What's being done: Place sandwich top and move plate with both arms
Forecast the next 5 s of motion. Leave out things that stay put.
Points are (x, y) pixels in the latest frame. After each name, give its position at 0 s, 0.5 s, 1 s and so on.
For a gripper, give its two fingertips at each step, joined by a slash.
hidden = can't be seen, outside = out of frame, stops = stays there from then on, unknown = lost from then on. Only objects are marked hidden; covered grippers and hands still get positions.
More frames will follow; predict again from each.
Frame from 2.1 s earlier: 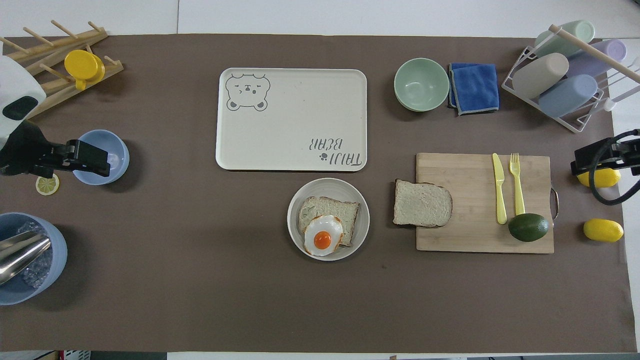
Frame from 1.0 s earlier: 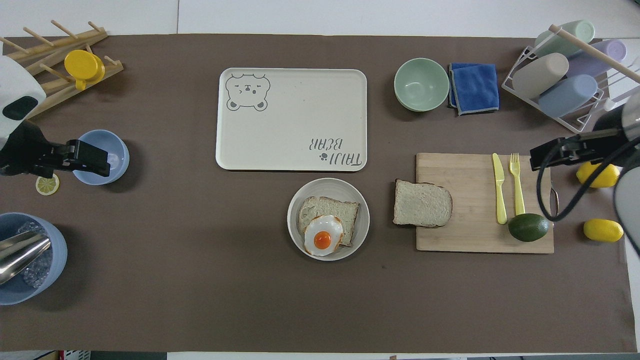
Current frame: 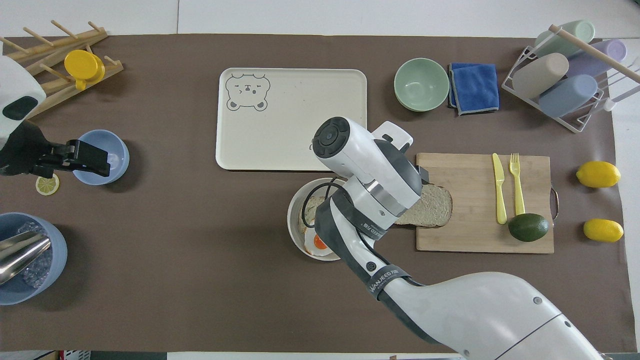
plain bread slice: (422, 204) (422, 204) (422, 204) (422, 204) (422, 204) (423, 204) (425, 204) (394, 207) (340, 216) (333, 212) (329, 210)
robot's left gripper: (104, 169)/(50, 171) (104, 169)/(50, 171) (104, 169)/(49, 171) (103, 169)/(49, 171) (104, 169)/(50, 172) (103, 169)/(49, 172) (103, 169)/(49, 171) (101, 165)/(47, 168) (92, 160)/(39, 164) (95, 161)/(41, 165) (99, 161)/(45, 165)
robot's right gripper: (418, 183)/(383, 188) (419, 191)/(384, 196) (421, 199)/(387, 204) (422, 201)/(389, 206) (422, 202)/(390, 208) (423, 205)/(393, 210) (416, 207)/(400, 210) (390, 206)/(385, 207) (343, 221)/(339, 223) (328, 217)/(324, 218) (324, 210)/(307, 218)

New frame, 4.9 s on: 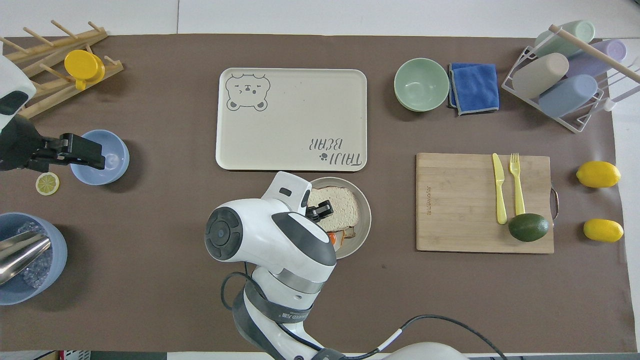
plain bread slice: (329, 210) (328, 212) (328, 212) (328, 212) (328, 212) (328, 212) (330, 212) (328, 210) (318, 199) (289, 146) (276, 105)
round white plate: (330, 218) (330, 218) (330, 218) (330, 218) (330, 218) (330, 218) (330, 218) (328, 217) (318, 208) (292, 157) (281, 116)
bread slice with fried egg: (327, 222) (327, 222) (327, 222) (327, 222) (327, 222) (327, 222) (329, 222) (327, 221) (317, 212) (292, 162) (281, 120)
robot's left gripper: (98, 161)/(45, 165) (105, 162)/(53, 166) (171, 174)/(126, 182) (261, 218)/(221, 222) (291, 220)/(255, 225) (294, 217)/(263, 222) (298, 218)/(275, 221) (291, 218)/(289, 219) (287, 214)/(285, 214) (247, 163)/(246, 164) (237, 121)/(236, 122)
robot's right gripper: (323, 212)/(311, 218) (376, 176)/(332, 182) (525, 163)/(467, 166) (587, 177)/(530, 173) (602, 175)/(545, 172) (612, 177)/(555, 175) (612, 176)/(554, 174) (625, 175)/(568, 173) (631, 165)/(574, 165) stops

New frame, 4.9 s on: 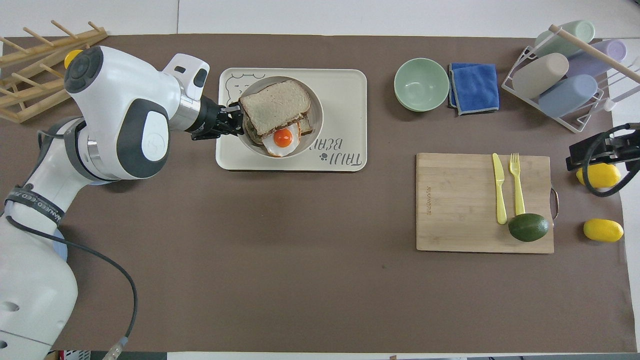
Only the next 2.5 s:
plain bread slice: (275, 106) (283, 101) (288, 101) stops
robot's left gripper: (239, 127)/(238, 128) (250, 120)/(248, 121) (248, 118)/(243, 120) (229, 98)/(201, 114) (154, 111)/(110, 123) (99, 165)/(42, 173)
robot's right gripper: (627, 164)/(571, 164) (626, 163)/(570, 164) (620, 161)/(564, 163) (621, 160)/(565, 161) (619, 159)/(563, 161) (608, 162)/(552, 165)

